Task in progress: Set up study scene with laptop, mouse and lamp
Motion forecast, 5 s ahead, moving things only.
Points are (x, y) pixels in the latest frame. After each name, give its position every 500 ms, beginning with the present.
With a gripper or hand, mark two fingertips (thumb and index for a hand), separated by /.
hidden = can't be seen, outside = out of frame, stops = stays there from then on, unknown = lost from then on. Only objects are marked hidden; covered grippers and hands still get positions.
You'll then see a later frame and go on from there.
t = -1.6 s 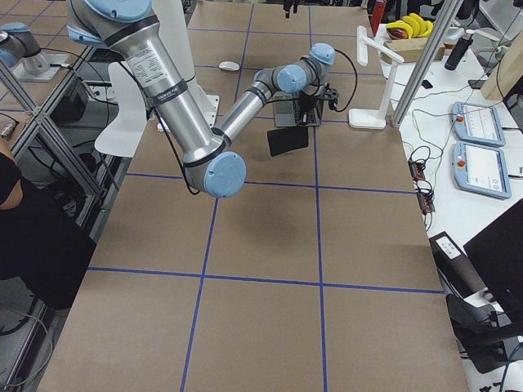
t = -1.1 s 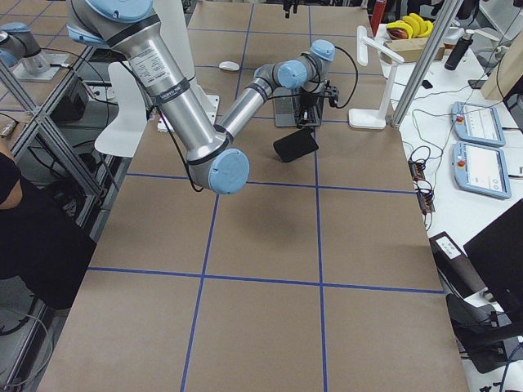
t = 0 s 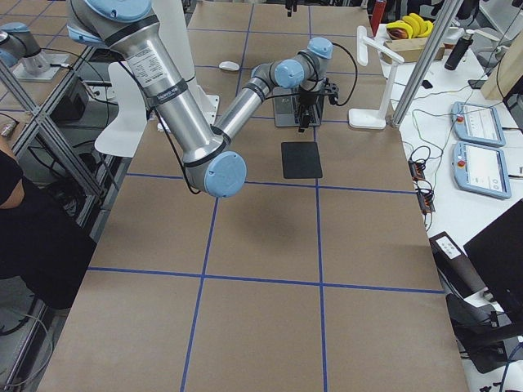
robot's left gripper: (294, 10)/(289, 15) (287, 15)/(285, 20) (278, 25)/(277, 31) (266, 30)/(264, 36) (253, 42)/(251, 48) (245, 48)/(242, 54) (237, 53)/(232, 60) (234, 58)/(229, 65) (233, 60)/(228, 67) (232, 60)/(227, 67) (231, 64)/(226, 70)

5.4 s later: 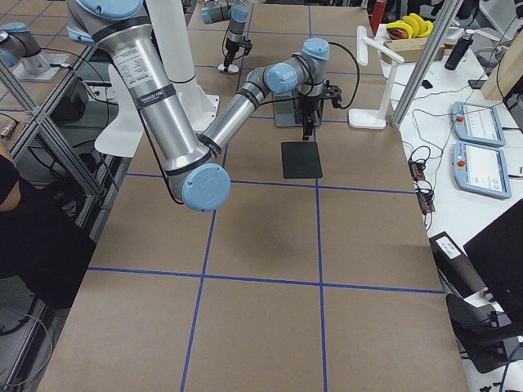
white computer mouse: (228, 68) (228, 69) (228, 68) (229, 67) (230, 66) (238, 66) (250, 68) (262, 69) hidden hidden hidden
robot's left gripper: (230, 64)/(226, 71) (230, 65)/(226, 71) (230, 66)/(226, 71) (229, 66)/(226, 71) (231, 64)/(228, 69) (240, 63)/(238, 67) (253, 64)/(250, 68) (264, 66)/(261, 71) (274, 71)/(271, 75) (280, 78)/(277, 82) (285, 85)/(282, 90)

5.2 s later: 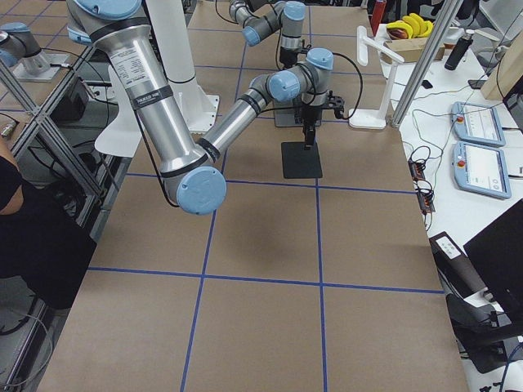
white computer mouse: hidden hidden (286, 114) (287, 116) (287, 121) (290, 124) (293, 126) (296, 128) (297, 130) stops
hand on the left: outside outside outside outside outside outside outside (78, 181)/(67, 185) (83, 165)/(73, 170) (91, 141)/(82, 146) (97, 117)/(91, 122)
hand on the right: outside outside outside outside outside outside outside (82, 131)/(88, 140) (86, 123)/(90, 130) (93, 110)/(93, 116) (98, 99)/(95, 104)
robot's left gripper: (286, 87)/(283, 92) (290, 95)/(288, 101) (287, 106)/(284, 112) (288, 112)/(285, 118) (288, 118)/(286, 123) (292, 121)/(291, 126) (296, 123)/(295, 129) (297, 125)/(296, 131) stops

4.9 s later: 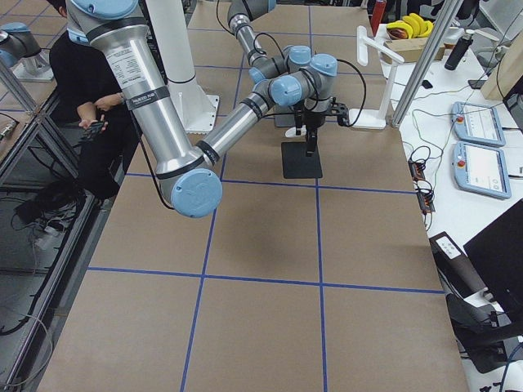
white computer mouse: (298, 132) (298, 133) (298, 134) (302, 145) (306, 158) (307, 163) (307, 163) hidden hidden hidden hidden
hand on the left: (97, 122)/(89, 128) (96, 98)/(98, 100) (96, 74)/(106, 71) (101, 72)/(111, 71) (107, 74)/(114, 77) (109, 76)/(116, 80) (110, 77)/(116, 81) (111, 76)/(118, 79) (111, 75)/(119, 76) stops
hand on the right: (98, 100)/(95, 105) (99, 95)/(96, 100) (100, 89)/(96, 96) (102, 90)/(97, 97) stops
robot's left gripper: (298, 128)/(299, 133) (297, 130)/(298, 136) (299, 130)/(299, 135) (299, 129)/(300, 135) (299, 129)/(300, 135) (298, 126)/(299, 133) (291, 100)/(290, 107) (289, 70)/(284, 77) (291, 45)/(285, 51) (298, 21)/(292, 27) (303, 3)/(298, 9)
robot's right gripper: (308, 140)/(308, 156) (307, 140)/(308, 156) (307, 140)/(308, 156) (307, 140)/(308, 157) (308, 141)/(308, 157) (308, 140)/(308, 156) (309, 140)/(310, 156) (313, 140)/(314, 156) (317, 160)/(320, 180) (311, 187)/(313, 211) (299, 198)/(300, 225)

